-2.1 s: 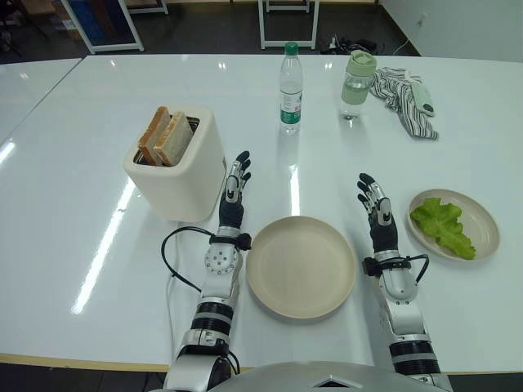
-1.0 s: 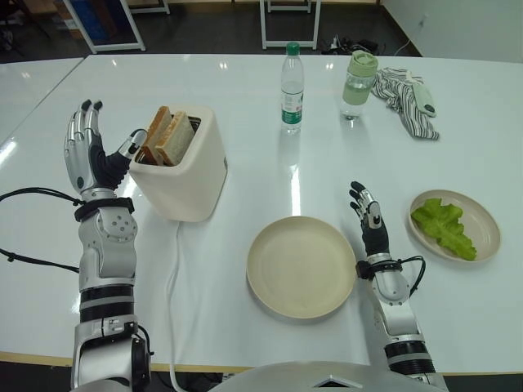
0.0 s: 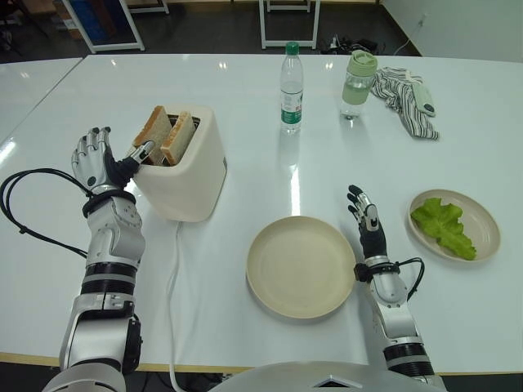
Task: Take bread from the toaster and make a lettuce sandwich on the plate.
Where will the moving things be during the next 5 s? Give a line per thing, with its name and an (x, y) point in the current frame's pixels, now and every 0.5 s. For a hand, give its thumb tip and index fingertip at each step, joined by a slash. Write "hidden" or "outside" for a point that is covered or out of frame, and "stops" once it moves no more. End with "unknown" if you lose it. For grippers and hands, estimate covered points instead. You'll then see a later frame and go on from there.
white bread slice: (158, 140) (156, 137) (153, 133) (158, 85) (216, 115) (306, 229) (303, 262) (304, 264) (306, 266) stops
green lettuce leaf: (442, 226) (442, 226) (442, 226) (442, 226) (442, 226) (442, 226) (442, 226) (442, 226) (442, 226) (445, 225) (453, 220)
shallow beige plate: (454, 225) (454, 225) (454, 225) (454, 225) (454, 225) (454, 225) (454, 225) (454, 225) (454, 225) (458, 226) (472, 228)
left robot hand: (153, 144)/(108, 129) (147, 139)/(118, 125) (141, 134)/(129, 121) (132, 82)/(123, 62) (170, 92)/(167, 73) (286, 203)/(286, 194) (291, 236)/(289, 224) (278, 228)/(278, 207) (264, 219)/(267, 190) (254, 212)/(259, 176) (257, 213)/(260, 177)
right robot hand: (370, 206)/(351, 186) (369, 207)/(351, 188) (369, 207)/(351, 190) (368, 208)/(349, 191) (374, 207)/(357, 190) (404, 200)/(388, 183) (410, 201)/(397, 183) (418, 215)/(421, 192) (427, 228)/(445, 200) (437, 239)/(463, 211) (449, 239)/(459, 220)

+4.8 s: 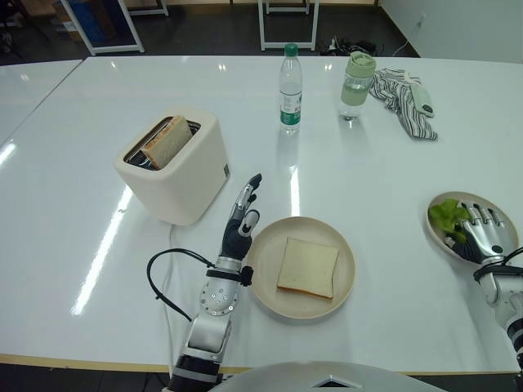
green lettuce leaf: (454, 221) (453, 218) (360, 205) (317, 245) (302, 234) (301, 229) (295, 252) (297, 256) (297, 264) stops
left robot hand: (256, 212)/(260, 176) (258, 215)/(261, 179) (254, 216)/(257, 182) (251, 211)/(256, 180) (251, 211)/(255, 181) (253, 214)/(257, 184) (254, 215)/(257, 185) (255, 216)/(258, 186) (256, 217)/(259, 188) (256, 217)/(258, 186) (219, 147)/(178, 91)
right robot hand: (446, 240)/(458, 220) (454, 237)/(460, 220) (373, 206)/(376, 189) (323, 244)/(322, 229) (311, 235)/(309, 220) (311, 234)/(310, 219) (304, 272)/(302, 257) (307, 278)/(303, 261) (304, 292)/(299, 269) (310, 297)/(307, 239) (412, 227)/(392, 182)

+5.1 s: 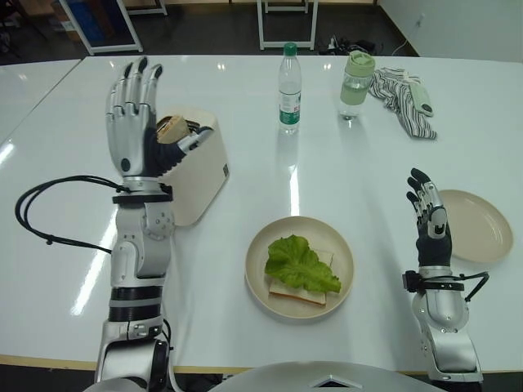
white bread slice: (171, 149) (171, 149) (168, 142) (167, 83) (264, 158) (307, 229) (306, 247) (302, 251) (303, 255) (303, 260) (303, 262)
left robot hand: (210, 129)/(159, 67) (170, 136)/(123, 109) (162, 142)/(136, 120) (151, 98)/(130, 82) (241, 154)/(230, 138) (292, 209)/(289, 194) (297, 223)/(297, 209) (292, 228)/(290, 216) (294, 233)/(293, 220) (294, 238)/(293, 225) (295, 226)/(293, 212)
right robot hand: (437, 209)/(413, 170) (435, 212)/(411, 176) (436, 216)/(413, 180) (439, 217)/(416, 182) (447, 215)/(427, 180) (447, 215)/(427, 183) (437, 217)/(418, 186) (430, 220)/(412, 189) (373, 248)/(363, 199) (312, 311)/(304, 243) (296, 326)/(290, 261)

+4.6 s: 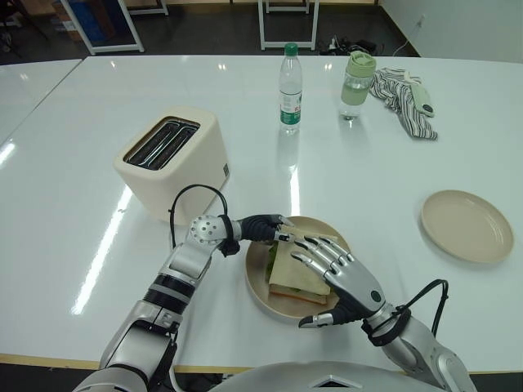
white bread slice: (300, 274) (299, 274) (298, 273) (298, 272) (298, 272) (298, 272) (298, 272) (302, 254) (306, 212) stops
white bread slice: (303, 261) (302, 262) (302, 264) (301, 263) (301, 261) (301, 261) (301, 261) (304, 244) (310, 202) stops
green lettuce leaf: (300, 265) (299, 265) (298, 265) (298, 265) (298, 265) (298, 265) (298, 265) (302, 248) (306, 207) stops
large beige plate: (300, 267) (299, 267) (297, 266) (297, 266) (297, 266) (297, 266) (297, 266) (301, 248) (306, 206) stops
left robot hand: (294, 238)/(293, 225) (296, 223)/(293, 208) (297, 207)/(294, 191) (272, 168)/(269, 130) (252, 216)/(258, 207) (238, 286)/(243, 276) (237, 305)/(242, 295) (253, 293)/(257, 283) (262, 239)/(263, 227) (257, 178)/(252, 160) (229, 168)/(239, 144)
right robot hand: (300, 325)/(292, 254) (295, 326)/(290, 263) (291, 327)/(288, 272) (292, 323)/(288, 262) (337, 309)/(330, 261) (388, 306)/(380, 294) (356, 334)/(349, 321) (329, 316)/(324, 302) (324, 264)/(321, 252) (379, 232)/(350, 207) (404, 198)/(393, 171)

